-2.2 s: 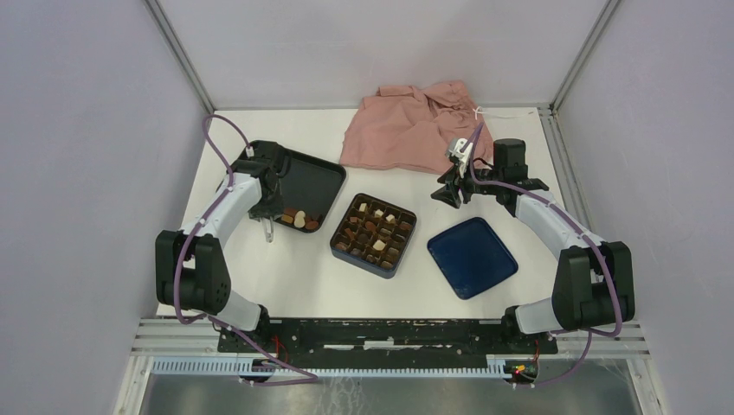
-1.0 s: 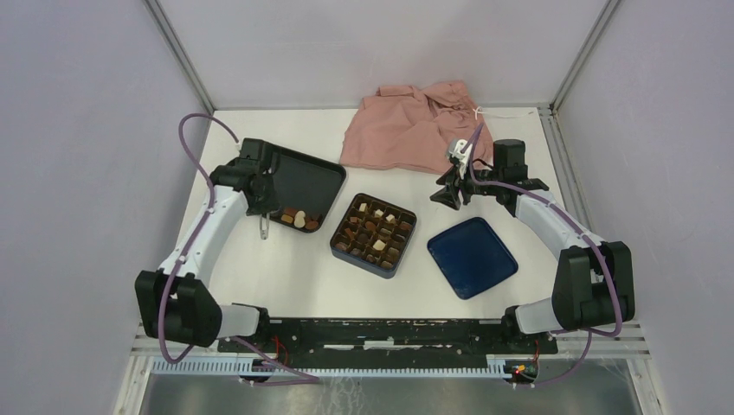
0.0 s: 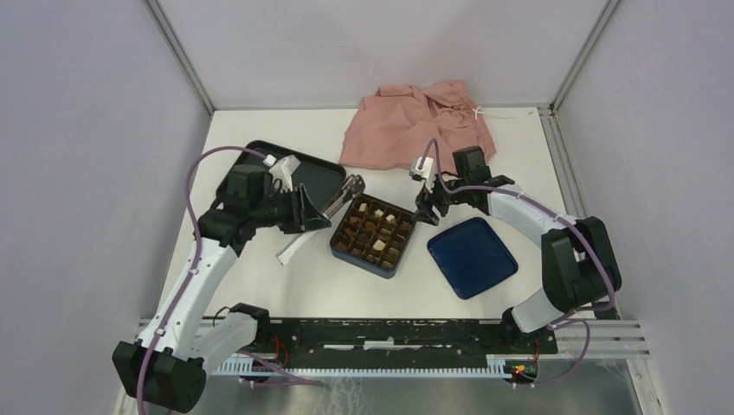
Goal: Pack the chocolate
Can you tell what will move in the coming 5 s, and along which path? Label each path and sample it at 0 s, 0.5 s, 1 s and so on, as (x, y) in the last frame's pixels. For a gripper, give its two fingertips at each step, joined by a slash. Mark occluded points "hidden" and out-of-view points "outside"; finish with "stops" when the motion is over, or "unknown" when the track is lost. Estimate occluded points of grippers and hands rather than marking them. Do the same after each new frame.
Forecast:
metal tongs: (321, 220) (349, 249) (351, 256) (354, 258) (354, 255) (337, 238) (306, 228) (294, 224) (291, 223) (290, 225) (291, 230)
brown chocolate piece: (356, 183) (392, 227) (391, 238) (395, 242) stops
robot's left gripper: (325, 224)/(330, 223) (350, 255)/(356, 256) (353, 261)/(359, 262) (354, 263)/(360, 264) (353, 262)/(362, 264) (343, 239)/(351, 241) (302, 235)/(311, 235) (288, 233)/(298, 233) (284, 237)/(298, 237) (282, 240)/(296, 240) (283, 243)/(296, 243)

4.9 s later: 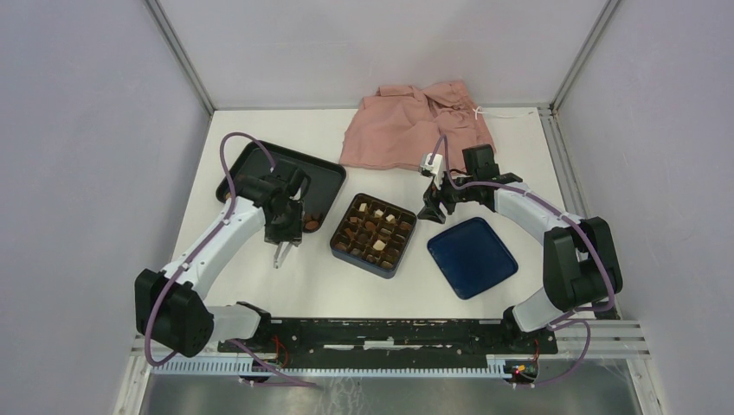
metal tongs: (291, 230) (291, 229) (298, 230) (333, 246) (345, 258) (347, 262) (348, 264) (349, 265) (348, 264) (363, 232) (430, 190)
cream chocolate piece: hidden hidden (314, 214) (372, 228) (387, 245) (388, 252) (388, 255) (388, 259) (387, 265) stops
robot's left gripper: (283, 243)/(296, 243) (286, 242)/(297, 242) (289, 231)/(300, 231) (332, 243)/(340, 245) (344, 263)/(352, 266) (346, 265)/(354, 268) (346, 266)/(354, 269) (346, 268)/(355, 272) (345, 268)/(355, 272) (364, 239)/(369, 240) (439, 192)/(444, 194)
robot's right gripper: (418, 215)/(424, 196) (418, 215)/(424, 196) (418, 216)/(424, 197) (420, 214)/(426, 195) (421, 214)/(426, 195) (421, 214)/(426, 195) (421, 214)/(426, 195) (421, 214)/(426, 195) (421, 214)/(426, 195) (432, 205)/(439, 187) (525, 167)/(546, 157)

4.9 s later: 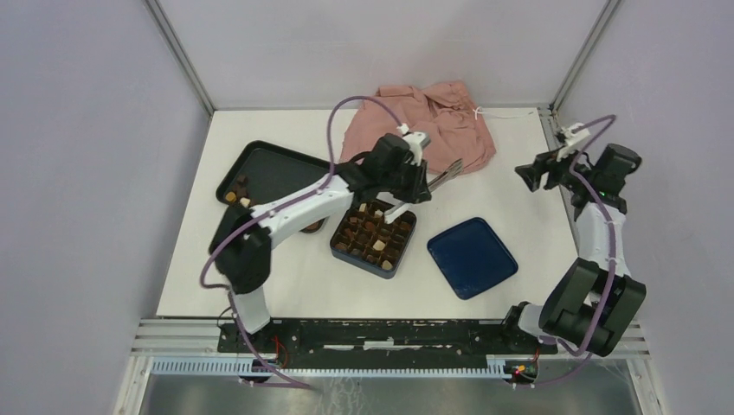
metal tongs: (424, 190) (463, 188) (477, 186) stops
robot's left gripper: (426, 196)/(431, 197) (471, 193)/(475, 195) (468, 180)/(484, 186) (427, 126)/(452, 139) (354, 196)/(379, 207) (331, 215)/(354, 218) (319, 219)/(343, 220) (311, 232)/(335, 230) (300, 238)/(322, 233) (301, 235)/(321, 229) (306, 235)/(322, 229)
robot's right gripper: (514, 167)/(534, 156) (527, 166)/(546, 157) (528, 168)/(547, 158) (500, 211)/(521, 179) (441, 257)/(446, 224) (444, 279)/(447, 258) (436, 276)/(438, 259) (432, 271)/(439, 256) (431, 265)/(439, 257) (430, 266)/(437, 260) (431, 261)/(432, 261)

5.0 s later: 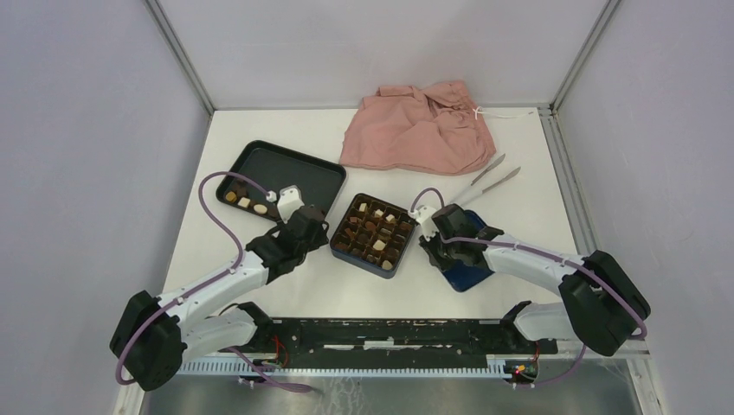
dark blue square lid: (464, 250) (461, 244) (452, 237) (434, 224) (427, 230) (427, 235) (428, 241) (435, 228) (436, 203) (409, 180) (404, 187)
robot's left gripper: (306, 235)/(322, 229) (313, 240)/(328, 236) (314, 239)/(331, 234) (342, 224)/(363, 228) (368, 191)/(381, 225) (398, 203)/(397, 238) (407, 217)/(406, 223) (414, 217)/(414, 217) (419, 208)/(419, 208) (391, 177)/(391, 177) (383, 190)/(383, 190)
robot's right gripper: (432, 261)/(432, 261) (438, 258)/(438, 258) (435, 247)/(435, 247) (427, 228)/(427, 228) (423, 234)/(423, 234) (421, 241)/(421, 241) (422, 240)/(422, 240) (430, 219)/(439, 185) (457, 199)/(475, 159) (466, 201)/(484, 170) (446, 217)/(453, 191)

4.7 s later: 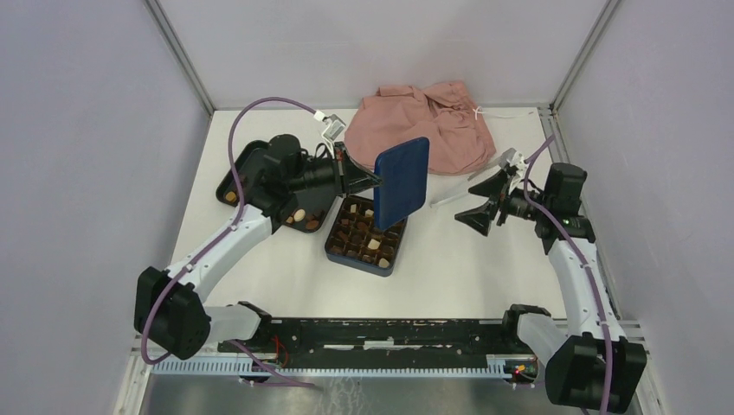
dark blue square lid: (401, 183) (406, 190) (410, 193) (413, 194) (416, 196) (420, 199) (420, 211) (417, 218) (413, 220) (407, 225) (399, 228)
blue compartmented chocolate box: (366, 235) (366, 235) (366, 235) (366, 235) (366, 235) (366, 235) (366, 235) (366, 235) (373, 235) (388, 236) (391, 236)
robot's left gripper: (383, 181)/(383, 181) (384, 192)/(384, 192) (384, 190)/(384, 190) (382, 190)/(382, 190) (382, 191)/(382, 191) (379, 164)/(384, 176) (322, 195)/(335, 197) (313, 230)/(317, 229) (325, 241)/(326, 241) (353, 249)/(354, 249) (325, 232)/(347, 233)
robot's right gripper: (456, 214)/(468, 189) (438, 218)/(443, 193) (433, 206)/(439, 181) (436, 205)/(441, 180) (435, 201)/(435, 193) (437, 207)/(437, 204) (435, 222)/(436, 221) (430, 221)/(430, 221) (428, 223)/(428, 223) (424, 226)/(425, 226) (411, 228)/(411, 228)

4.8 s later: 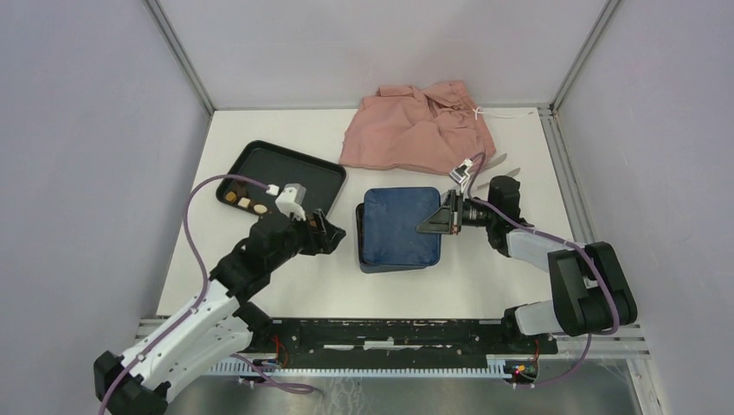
robot's left gripper: (323, 230)/(344, 231) (331, 242)/(353, 242) (341, 246)/(358, 246) (348, 250)/(363, 249) (353, 246)/(367, 245) (357, 241)/(371, 241) (358, 239)/(374, 238) (352, 235)/(373, 235) (337, 219)/(347, 219) (344, 244)/(345, 244) (362, 235)/(364, 235)
robot's right gripper: (416, 228)/(416, 228) (403, 228)/(404, 229) (404, 228)/(405, 229) (409, 225)/(410, 227) (423, 216)/(428, 217) (435, 223)/(437, 206) (404, 280)/(402, 276) (412, 269)/(410, 265) (420, 267)/(418, 263) (425, 263)/(423, 258) (429, 260)/(427, 255)

